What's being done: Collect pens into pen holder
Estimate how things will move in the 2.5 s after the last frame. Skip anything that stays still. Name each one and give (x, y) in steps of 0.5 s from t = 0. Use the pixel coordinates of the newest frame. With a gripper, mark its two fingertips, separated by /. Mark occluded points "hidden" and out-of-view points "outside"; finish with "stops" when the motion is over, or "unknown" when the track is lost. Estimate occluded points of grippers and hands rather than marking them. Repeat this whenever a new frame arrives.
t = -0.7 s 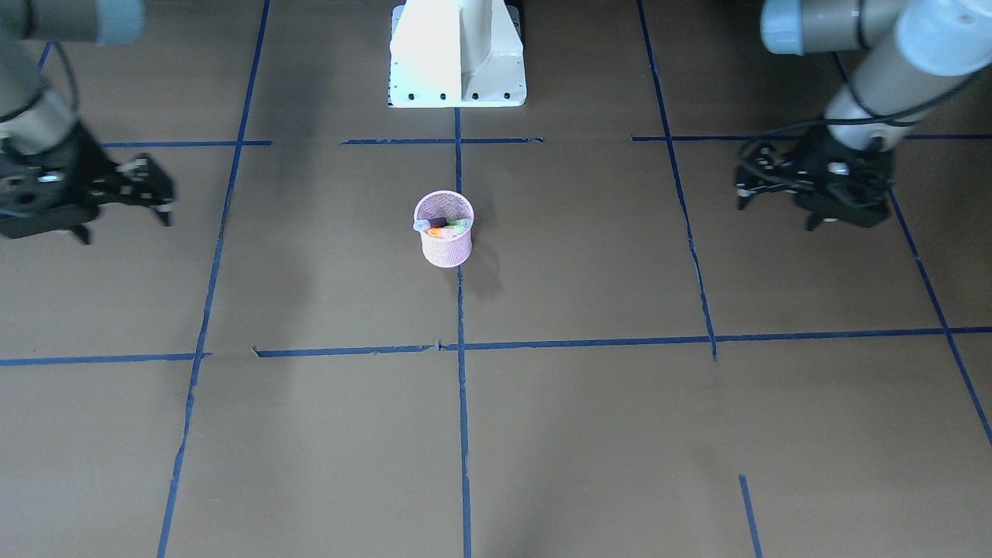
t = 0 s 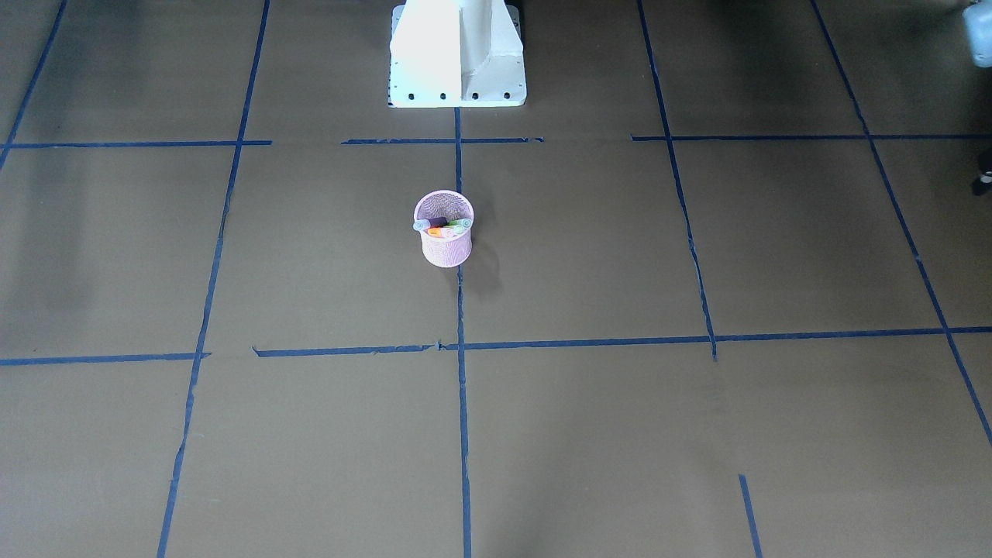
robot's left gripper: outside/(964, 195) outside outside outside outside outside

